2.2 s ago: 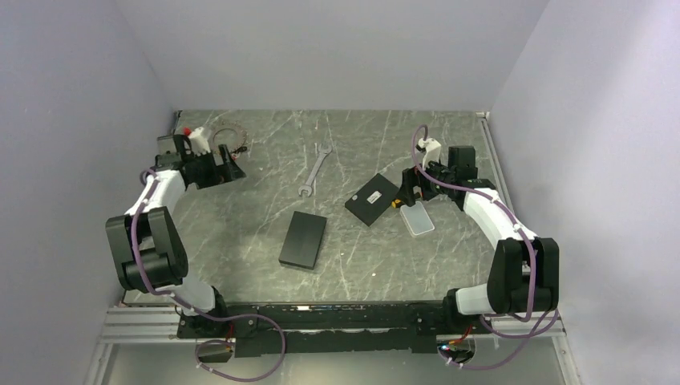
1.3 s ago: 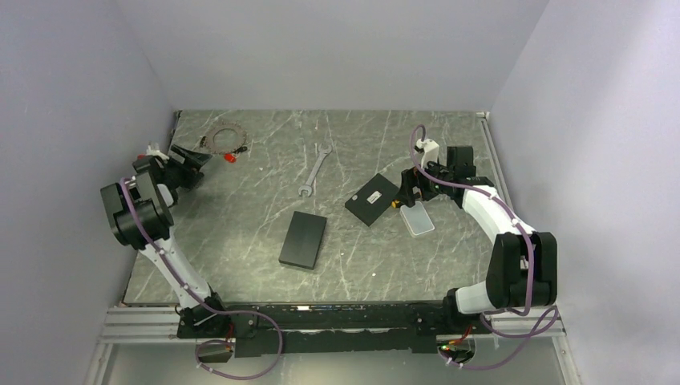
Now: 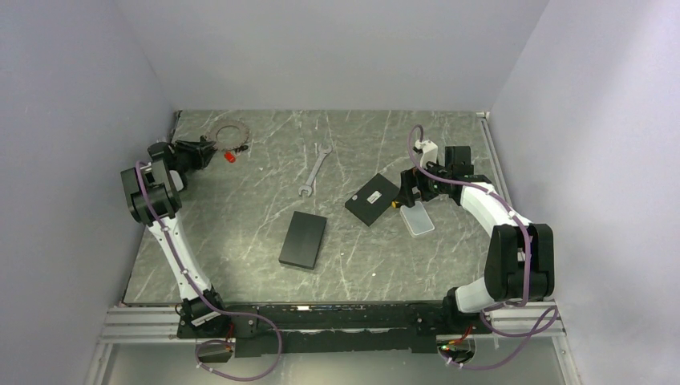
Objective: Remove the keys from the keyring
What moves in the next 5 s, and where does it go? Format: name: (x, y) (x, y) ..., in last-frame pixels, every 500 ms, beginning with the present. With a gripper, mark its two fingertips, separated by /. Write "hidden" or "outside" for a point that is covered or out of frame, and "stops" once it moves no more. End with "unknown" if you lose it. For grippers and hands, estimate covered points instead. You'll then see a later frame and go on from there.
large flat metal keyring: (230, 135) (235, 134) (247, 135) (269, 145) (306, 160) (339, 184) (344, 192) (349, 186) (358, 173) (356, 173) (350, 175)
key with red tag: (230, 157) (233, 158) (241, 158) (252, 165) (287, 181) (319, 199) (325, 200) hidden hidden hidden hidden
key with black head: (241, 148) (241, 145) (240, 137) (272, 142) (304, 156) (340, 180) (351, 194) (358, 188) (370, 169) (366, 171) (359, 174)
robot's left gripper: (216, 149)/(216, 143) (218, 148)/(218, 148) (229, 131)/(229, 131) (260, 130)/(260, 130) (301, 143)/(301, 143) (336, 167)/(336, 167) (343, 172)/(343, 172) (333, 155)/(346, 163) (312, 152)/(329, 170) (303, 150)/(311, 182) (342, 183)/(337, 212)
robot's right gripper: (397, 198)/(418, 187) (397, 198)/(417, 187) (396, 196)/(416, 185) (393, 192)/(412, 180) (382, 186)/(397, 169) (363, 194)/(374, 174) (363, 195)/(369, 184) (363, 191)/(363, 191) (376, 176)/(376, 176) (372, 173)/(372, 174) (364, 177)/(364, 177)

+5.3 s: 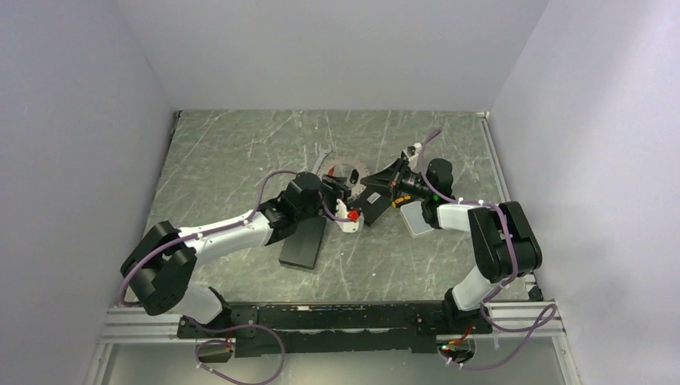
large flat metal keyring: (346, 175) (341, 182) (334, 189) (335, 195) (342, 200) (346, 202) (350, 197) (362, 177) (367, 172) stops
key with red tag: (331, 171) (331, 189) (329, 209) (324, 228) (335, 237) (340, 242) (341, 239) (347, 220) (351, 214) (352, 212) (356, 209)
key with black head: (354, 175) (352, 190) (351, 207) (358, 211) (356, 208) (369, 226) (369, 223) (365, 212) (361, 207) (365, 207) (369, 207)
robot's left gripper: (346, 180)/(344, 194) (342, 184)/(342, 184) (329, 181)/(329, 181) (338, 193)/(338, 193) (345, 195)/(345, 195) (350, 199)/(350, 199) (346, 187)/(347, 190) (312, 168)/(317, 175) (333, 187)/(335, 195) (344, 191)/(346, 199) (345, 188)/(348, 194)
robot's right gripper: (361, 180)/(361, 180) (363, 171)/(364, 184) (373, 168)/(374, 170) (376, 191)/(376, 174) (364, 203)/(362, 190) (354, 209)/(353, 206) (353, 199)/(353, 198) (366, 178)/(366, 178) (371, 176)/(371, 176) stops

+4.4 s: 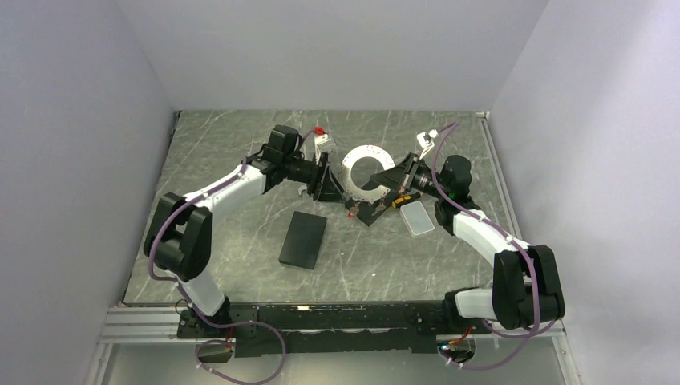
large flat metal keyring: (369, 172) (371, 171) (370, 170) (371, 169) (374, 168) (374, 170) (373, 177) (373, 171) (378, 156) stops
key with red tag: (352, 213) (356, 211) (355, 202) (356, 198) (359, 199) (362, 203) (363, 209) (361, 205) (362, 188) (362, 181) (360, 180)
key with black head: (364, 206) (368, 207) (376, 203) (377, 202) (378, 202) (378, 204) (375, 211) (376, 205) (379, 189) (379, 181) (379, 180)
robot's left gripper: (343, 192)/(346, 200) (345, 188)/(347, 194) (349, 193)/(352, 200) (351, 193)/(353, 198) (346, 192)/(347, 195) (345, 198)/(346, 201) (341, 195)/(342, 199) (338, 191)/(339, 195) (337, 167)/(345, 177) (343, 158)/(352, 166) (351, 168)/(358, 174)
robot's right gripper: (371, 176)/(372, 176) (372, 174)/(373, 174) (373, 173)/(373, 173) (374, 172)/(374, 172) (377, 170)/(377, 170) (378, 170)/(378, 170) (374, 183)/(374, 183) (375, 176)/(375, 176) (381, 156)/(381, 156) stops

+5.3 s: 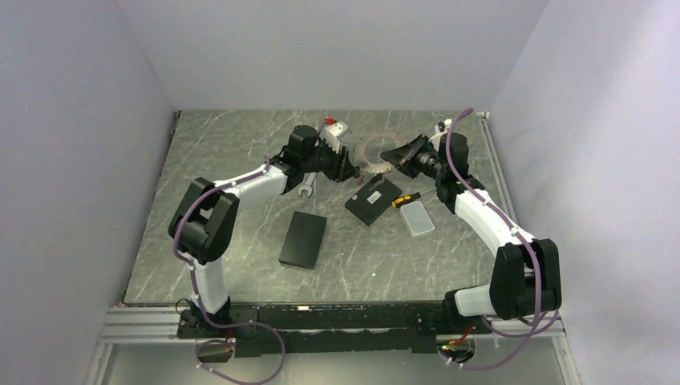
large flat metal keyring: (379, 152) (377, 152) (377, 151) (376, 150) (376, 150) (378, 152) (379, 157) (373, 162) (355, 176) (331, 183) (335, 190)
key with red tag: (359, 180) (358, 181) (357, 179) (356, 178) (356, 178) (359, 179) (363, 187) (356, 198) (319, 191) hidden (319, 210)
key with black head: (379, 180) (384, 183) (385, 184) (384, 184) (381, 183) (379, 183) (380, 189) (382, 197) (339, 209) (300, 194) (319, 224)
robot's left gripper: (352, 167)/(358, 172) (352, 161)/(357, 165) (353, 163)/(357, 168) (354, 166)/(355, 167) (355, 165)/(358, 169) (357, 170)/(357, 170) (344, 169)/(344, 169) (339, 168)/(339, 168) (332, 164)/(332, 164) (326, 172)/(326, 172) (330, 180)/(330, 180)
robot's right gripper: (383, 153)/(383, 154) (382, 153)/(382, 154) (381, 152)/(381, 153) (380, 151)/(380, 152) (380, 151)/(380, 151) (380, 151)/(381, 152) (383, 161)/(383, 161) (376, 164)/(377, 164) (363, 177)/(366, 178) (361, 183)/(368, 180) (363, 181)/(368, 172)

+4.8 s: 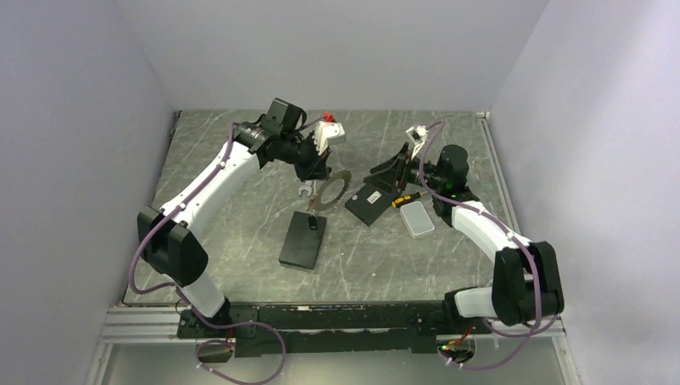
large flat metal keyring: (333, 189) (341, 190) (340, 200) (343, 205) (343, 208) stops
key with red tag: (311, 206) (335, 217) (332, 225) (334, 228) (337, 232) (335, 231) (327, 227) (322, 223) (326, 222) (327, 230) (332, 231)
key with black head: (312, 222) (333, 226) (334, 236) (339, 241) (341, 245) (340, 243) (330, 240) (320, 234) (329, 233) (327, 247) (332, 248)
robot's left gripper: (329, 177)/(329, 177) (335, 184)/(335, 184) (340, 196)/(340, 196) (344, 201)/(344, 201) (344, 203)/(344, 203) (336, 200)/(336, 200) (335, 203)/(335, 203) (339, 206)/(339, 206) (341, 206)/(341, 206) (343, 209)/(343, 209) (339, 204)/(339, 204)
robot's right gripper: (364, 179)/(369, 170) (353, 191)/(355, 182) (348, 197)/(349, 188) (346, 202)/(346, 194) stops

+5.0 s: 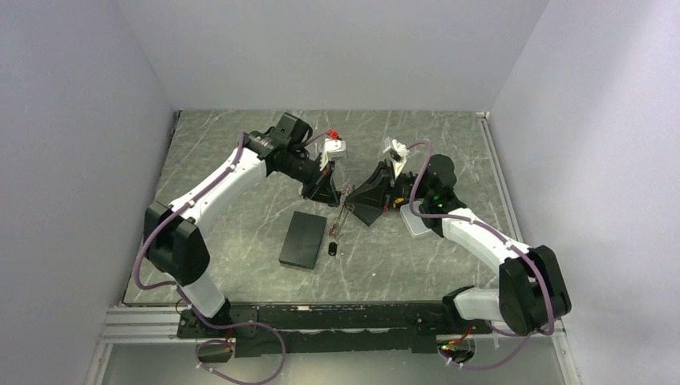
large flat metal keyring: (344, 211) (343, 210) (342, 213) (336, 207) (331, 203) (334, 208) (336, 216) (334, 214) (334, 214) (332, 208) (333, 204)
key with red tag: (333, 231) (335, 232) (332, 235) (342, 220) (355, 207) (356, 210) (360, 220) (358, 217) (354, 220) (343, 221) (342, 224)
key with black head: (333, 248) (335, 246) (332, 248) (344, 230) (356, 215) (358, 217) (359, 228) (360, 224) (354, 227) (340, 229) (337, 232)
robot's right gripper: (346, 198)/(346, 198) (346, 200)/(346, 200) (344, 200)/(344, 200) (348, 194)/(350, 187) (348, 195)/(351, 184) (345, 199)/(347, 189) (342, 202)/(343, 194) (342, 202)/(342, 201) stops

